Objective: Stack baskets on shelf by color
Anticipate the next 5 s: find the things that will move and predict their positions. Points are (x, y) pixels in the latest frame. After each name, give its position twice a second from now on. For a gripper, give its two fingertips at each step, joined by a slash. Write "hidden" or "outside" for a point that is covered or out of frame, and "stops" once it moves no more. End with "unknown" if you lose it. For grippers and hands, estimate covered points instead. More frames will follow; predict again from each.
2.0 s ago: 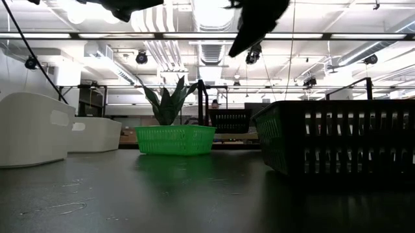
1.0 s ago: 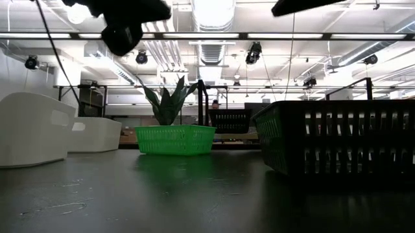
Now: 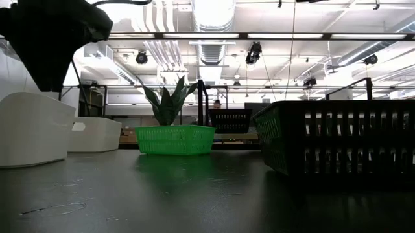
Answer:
white plastic basket with handle slots: (30, 129) (38, 129) (47, 129) (115, 118) (117, 125) (117, 128) (117, 128) (117, 128) (119, 127) (156, 73) (234, 31)
left gripper: (47, 91)/(57, 95) (53, 104)/(60, 105) (59, 117)/(64, 115) (99, 107)/(101, 102) (101, 113)/(102, 108) (132, 48)/(135, 27) outside outside outside outside outside
right gripper: outside outside outside outside outside (267, 8)/(270, 13) (187, 28)/(190, 19) (139, 73)/(143, 72) (129, 100)/(133, 104) (187, 35)/(186, 33) outside

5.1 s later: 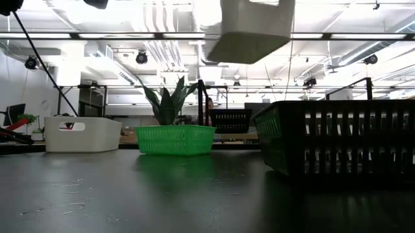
white plastic basket with handle slots: (250, 25) (301, 59) (314, 70) (327, 82) (337, 93) (334, 99) (333, 102) (332, 102) (332, 104) (334, 114) (334, 114)
right gripper: outside (307, 38)/(310, 36) (321, 51)/(323, 49) (336, 65)/(337, 62) (345, 77)/(346, 73) (339, 81)/(338, 78) (339, 85)/(338, 82) (338, 85)/(337, 82) (338, 85)/(336, 81) (336, 80)/(331, 76) (336, 71)/(334, 68)

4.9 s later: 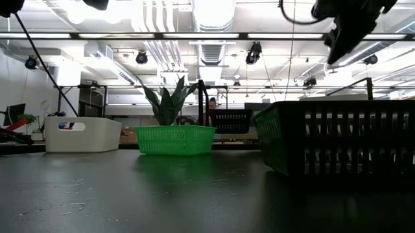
right gripper: (330, 64)/(328, 61) (360, 99)/(357, 96) (353, 90)/(351, 87) (350, 85)/(347, 83) (359, 99)/(357, 97) (344, 91)/(341, 88) (302, 82)/(299, 79) (267, 100)/(264, 98) (268, 113)/(266, 109) (270, 116)/(268, 113) (275, 116)/(272, 114)

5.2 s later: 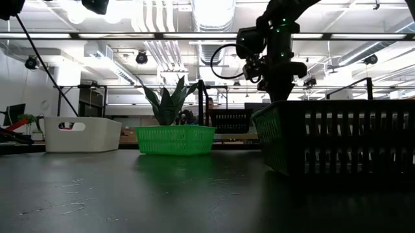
black slotted plastic basket: (344, 139) (344, 139) (344, 139) (344, 139) (344, 139) (344, 139) (344, 139) (337, 139) (321, 140) (304, 141) (292, 141)
left gripper: outside outside outside outside outside outside (144, 0)/(117, 34) (137, 0)/(117, 31) stops
right gripper: (277, 116)/(274, 113) (276, 116)/(273, 113) (271, 88)/(269, 84) (266, 60)/(264, 55) (265, 33)/(263, 28) (277, 39)/(269, 37) (279, 78)/(260, 80) (267, 94)/(249, 95) (257, 106)/(245, 105) (248, 117)/(240, 115) (260, 119)/(251, 117)

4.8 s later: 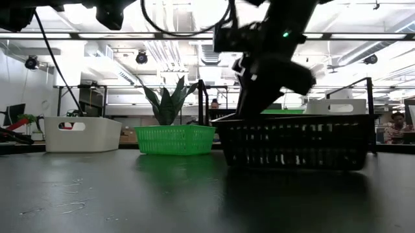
black slotted plastic basket: (294, 142) (289, 141) (284, 140) (279, 140) (282, 137) (287, 119) (263, 93) (239, 67) (233, 93) (232, 102) (232, 106)
right gripper: (243, 124)/(237, 122) (285, 111)/(272, 111) (328, 98)/(306, 100) (362, 93)/(336, 97) (346, 124)/(327, 121) (313, 99)/(308, 97) (274, 76)/(272, 73) (236, 52)/(235, 50) (230, 80)/(228, 78) (229, 92)/(228, 89) (229, 94)/(227, 91)

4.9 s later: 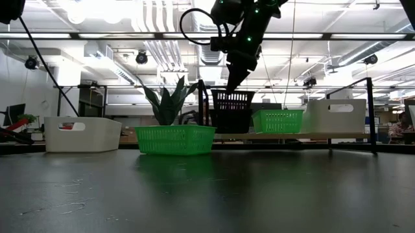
black slotted plastic basket: (232, 105) (231, 111) (231, 114) (231, 118) stops
white plastic basket with handle slots: (82, 135) (82, 135) (82, 135) (82, 135) (82, 135) (82, 135) (82, 135) (82, 135) (82, 135) (74, 132) (68, 128)
left gripper: outside outside outside outside outside (134, 30)/(135, 42) (99, 86)/(102, 87) (85, 116)/(89, 113) (85, 124)/(89, 121) (84, 123)/(87, 120) (86, 115)/(88, 112)
right gripper: (229, 94)/(228, 91) (228, 94)/(227, 91) (226, 78)/(224, 75) (224, 72)/(222, 69) (250, 48)/(248, 43) (277, 24)/(275, 19) (282, 22)/(280, 17) (285, 22)/(282, 17) (286, 24)/(283, 19) (288, 26)/(285, 20) (289, 25)/(287, 20)

